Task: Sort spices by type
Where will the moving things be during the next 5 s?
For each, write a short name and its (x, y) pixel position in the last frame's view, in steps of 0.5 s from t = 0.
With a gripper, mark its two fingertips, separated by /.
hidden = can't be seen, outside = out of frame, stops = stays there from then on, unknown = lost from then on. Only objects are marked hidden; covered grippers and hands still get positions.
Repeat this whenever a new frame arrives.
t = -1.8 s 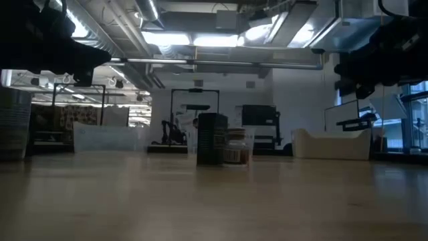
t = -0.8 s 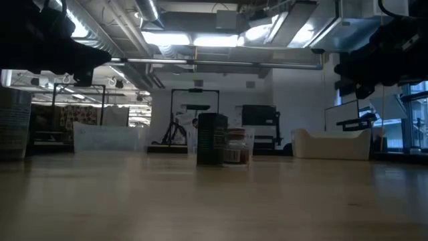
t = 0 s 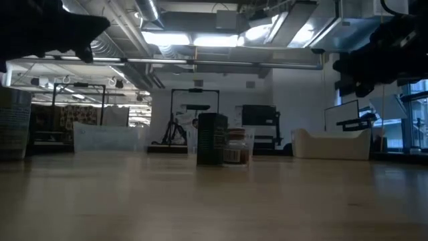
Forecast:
dark green spice box: (212, 139) (212, 139) (212, 139) (212, 139) (212, 139) (212, 139) (212, 139) (211, 139) (208, 139) (207, 134) (223, 102)
robot's left gripper: (108, 21)/(107, 21) (117, 8)/(117, 7) (173, 25)/(173, 25) (206, 18)/(206, 12) (227, 42)/(231, 24) (222, 69)/(232, 53) (212, 112)/(230, 102) (210, 122)/(228, 113) (200, 133)/(219, 127) (205, 133)/(210, 132) (226, 88)/(231, 87)

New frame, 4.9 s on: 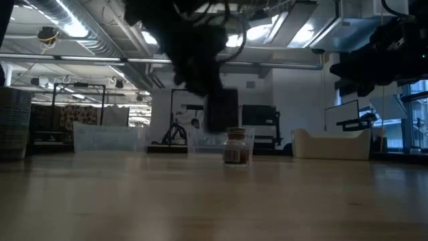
dark green spice box: (221, 110) (223, 79) (211, 102) (207, 132) (203, 137) stops
robot's left gripper: (222, 102)/(227, 101) (223, 71)/(227, 71) (210, 98)/(214, 99) (206, 128)/(210, 128) (204, 133)/(209, 133) (202, 135)/(207, 135) (201, 130)/(210, 129) (214, 91)/(221, 88) (234, 80)/(235, 74) (236, 96)/(237, 90) (243, 125)/(243, 121)

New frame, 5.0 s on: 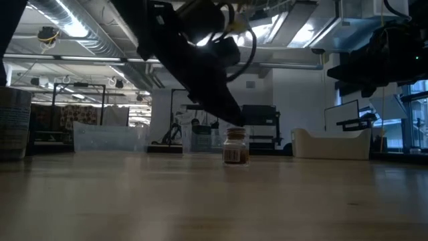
small corked glass spice jar: (236, 147) (236, 147) (236, 141) (222, 108) (192, 79) (160, 84) (137, 106) (126, 127) (122, 138) stops
robot's left gripper: (243, 125)/(243, 121) (241, 144)/(241, 142) (243, 145)/(244, 144) (231, 101)/(233, 98) (192, 75)/(196, 75) (161, 84)/(167, 86) (134, 112)/(143, 114) (124, 129)/(133, 131) (120, 133)/(132, 135) (121, 121)/(133, 123) (157, 83)/(163, 79)

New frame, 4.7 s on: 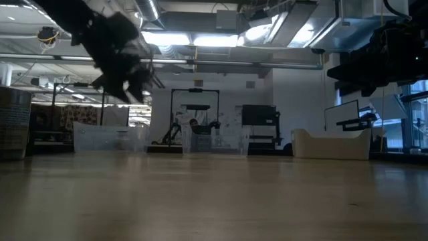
robot's left gripper: (133, 103)/(144, 103) (168, 66)/(170, 60) (150, 45)/(144, 37) (40, 49)/(29, 33) outside outside outside outside outside outside outside

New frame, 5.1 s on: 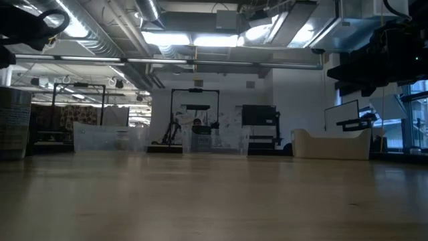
small corked glass spice jar: hidden hidden hidden hidden hidden hidden (6, 141) (27, 104) (99, 91) (169, 89) (179, 105)
robot's left gripper: outside outside outside outside outside outside outside outside/(12, 108) (118, 94)/(123, 80) (170, 107)/(173, 99) (169, 125)/(169, 125)
robot's right gripper: (332, 77)/(332, 78) (332, 77)/(332, 78) (332, 77)/(332, 78) (332, 77)/(332, 78) (332, 77)/(332, 78) (332, 77)/(332, 77) (332, 77)/(332, 77) (336, 65)/(335, 66) (340, 54)/(339, 56) (325, 61)/(324, 62) (287, 80)/(286, 81)

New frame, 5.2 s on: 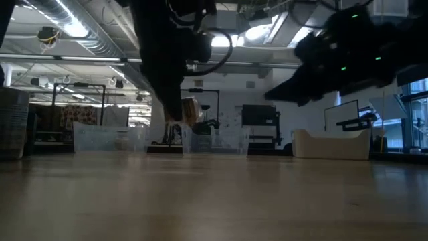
small corked glass spice jar: (183, 112) (182, 112) (180, 114) (180, 122) (179, 122) (164, 100) (150, 85) (140, 95) (133, 112) (134, 131) (133, 137)
robot's left gripper: (177, 119)/(178, 119) (176, 121)/(177, 121) (175, 122)/(176, 122) (173, 122)/(174, 122) (175, 122)/(175, 123) (156, 102)/(156, 103) (146, 88)/(151, 89) (131, 96)/(139, 98) (129, 112)/(137, 115) (129, 129)/(137, 132) (127, 133)/(136, 137)
robot's right gripper: (266, 96)/(265, 97) (204, 99)/(204, 99) (187, 95)/(187, 96) (192, 118)/(192, 118) (193, 138)/(193, 138) (217, 141)/(217, 141) (245, 157)/(245, 157) stops

